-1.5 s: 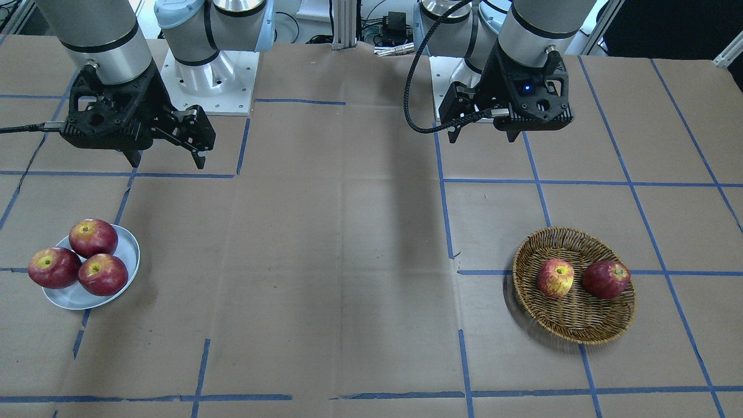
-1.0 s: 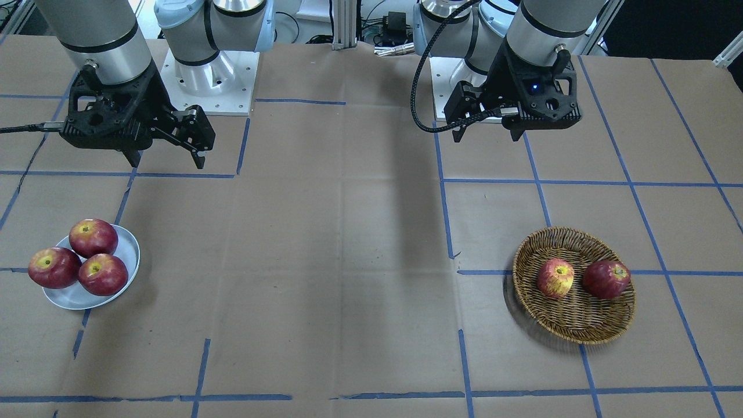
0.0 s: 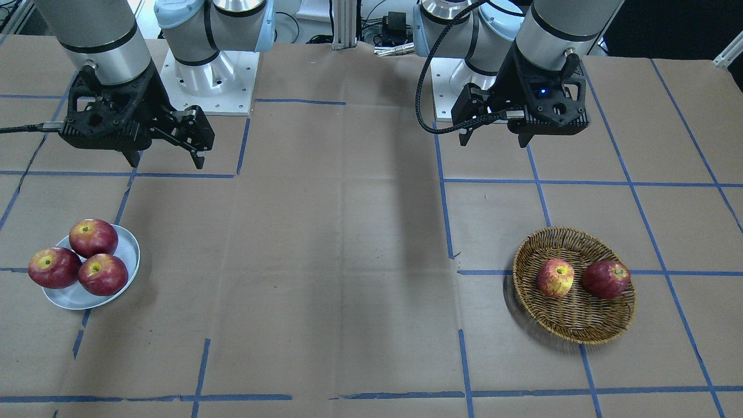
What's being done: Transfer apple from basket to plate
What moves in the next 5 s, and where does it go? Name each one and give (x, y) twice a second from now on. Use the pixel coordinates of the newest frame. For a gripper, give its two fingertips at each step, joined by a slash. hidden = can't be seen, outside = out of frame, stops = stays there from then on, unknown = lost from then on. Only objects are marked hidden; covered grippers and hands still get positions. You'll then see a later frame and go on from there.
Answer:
red and yellow apple: (556, 278) (556, 278) (556, 278) (556, 278) (556, 278) (556, 278) (556, 278) (531, 273) (471, 262) (410, 251) (381, 256)
robot's left gripper: (518, 146)/(464, 144) (530, 163)/(476, 158) (561, 217)/(510, 206) (582, 267)/(534, 252) (586, 283)/(541, 266) (577, 285)/(535, 269) (570, 290)/(534, 277) (563, 289)/(540, 281) (535, 274)/(510, 268) (424, 257)/(399, 256) (360, 262)/(335, 262)

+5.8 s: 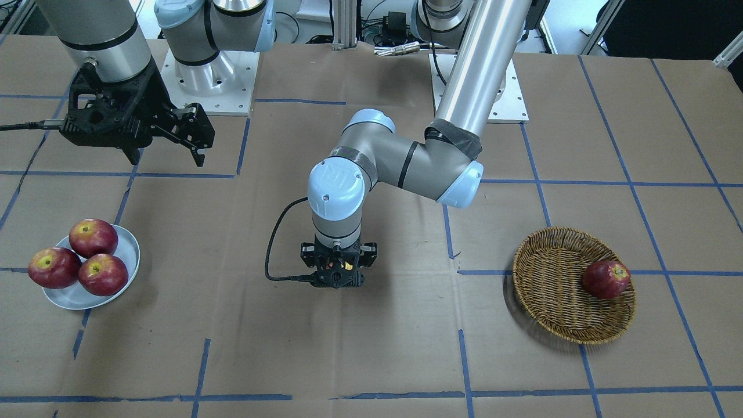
robot's left gripper: (353, 269)/(328, 269) (354, 269)/(327, 269) (358, 268)/(317, 268) (372, 254)/(326, 254) (463, 205)/(411, 202) (538, 164)/(484, 161) (539, 159)/(486, 156) (538, 159)/(484, 156) (539, 159)/(485, 156) (543, 160)/(488, 157) (545, 161)/(490, 158)
robot's right gripper: (200, 162)/(141, 160) (200, 162)/(141, 160) (200, 162)/(141, 160) (199, 162)/(140, 161) (205, 167)/(145, 166) (260, 182)/(203, 181) (340, 222)/(287, 219) (364, 244)/(317, 241) (357, 263)/(315, 260) (358, 266)/(317, 263) (352, 269)/(326, 267)

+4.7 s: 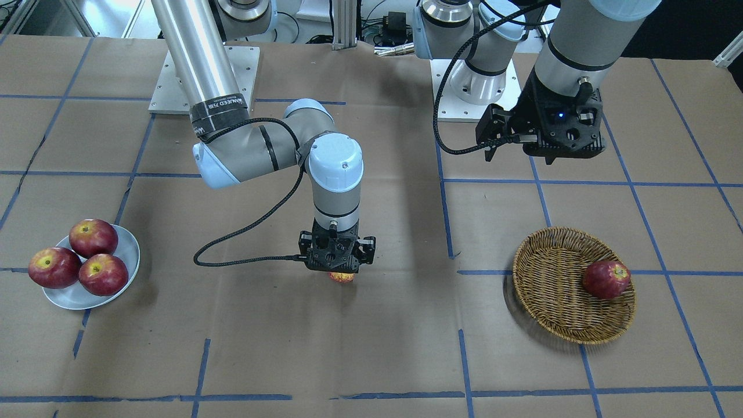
red and yellow apple: (340, 264) (334, 263) (319, 261) (201, 246) (119, 238) (56, 233) (62, 246) stops
robot's left gripper: (544, 161)/(489, 158) (545, 161)/(490, 158) (545, 161)/(490, 159) (545, 162)/(490, 159) (544, 162)/(489, 159) (544, 161)/(489, 158) (545, 159)/(490, 156) (546, 154)/(490, 151) (547, 146)/(491, 143) stops
robot's right gripper: (357, 267)/(320, 264) (351, 270)/(326, 268) (334, 262)/(308, 259) (227, 246)/(197, 244) (118, 240)/(87, 238) (74, 241)/(44, 240) (81, 250)/(53, 249) (81, 247)/(52, 246) (71, 249)/(17, 247) (68, 224)/(6, 221) (153, 172)/(92, 168)

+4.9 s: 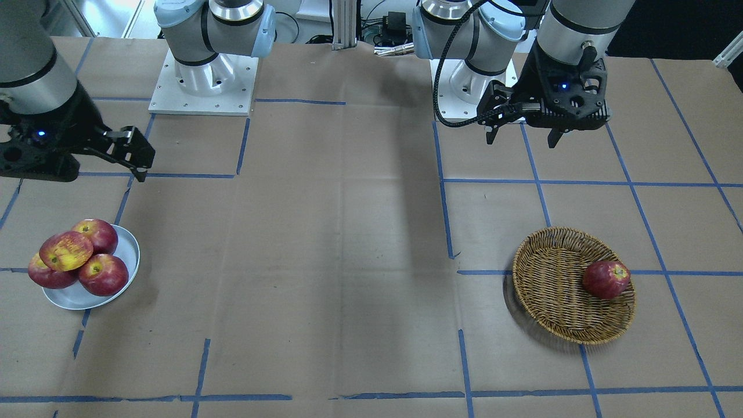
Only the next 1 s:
robot's right gripper: (142, 177)/(79, 172) (192, 145)/(133, 143) (196, 141)/(137, 139)

